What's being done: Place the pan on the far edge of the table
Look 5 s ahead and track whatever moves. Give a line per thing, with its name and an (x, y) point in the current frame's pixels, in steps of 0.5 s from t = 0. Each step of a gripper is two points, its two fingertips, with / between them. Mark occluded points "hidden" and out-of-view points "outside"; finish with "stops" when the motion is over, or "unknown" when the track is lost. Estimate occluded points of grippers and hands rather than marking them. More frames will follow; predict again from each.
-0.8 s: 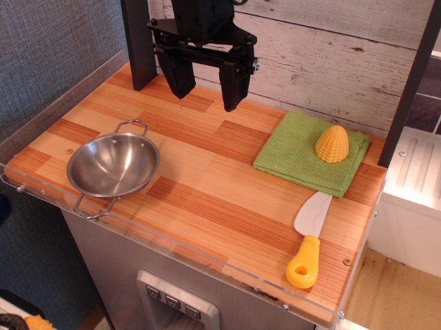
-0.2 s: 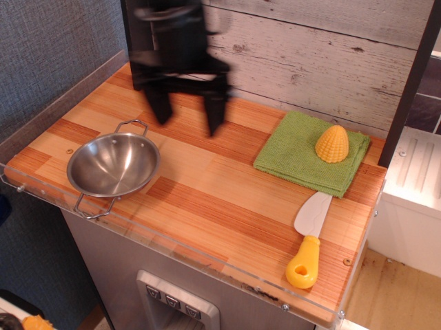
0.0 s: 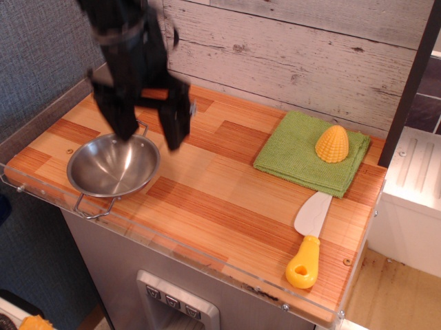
steel pan: (114, 166) (113, 166) (113, 160) (114, 144) (115, 128) (121, 114) (146, 108) (158, 104) (164, 106) (167, 108) (167, 108)
black robot gripper: (125, 140)/(173, 150) (119, 173)/(165, 187) (118, 183)/(159, 199) (126, 160)/(156, 172) (134, 137)/(153, 145) (145, 117)/(155, 122) (170, 111)/(179, 116) (184, 109)/(194, 115) (184, 110)/(207, 115) (167, 100)/(205, 105) (152, 91)/(197, 98)

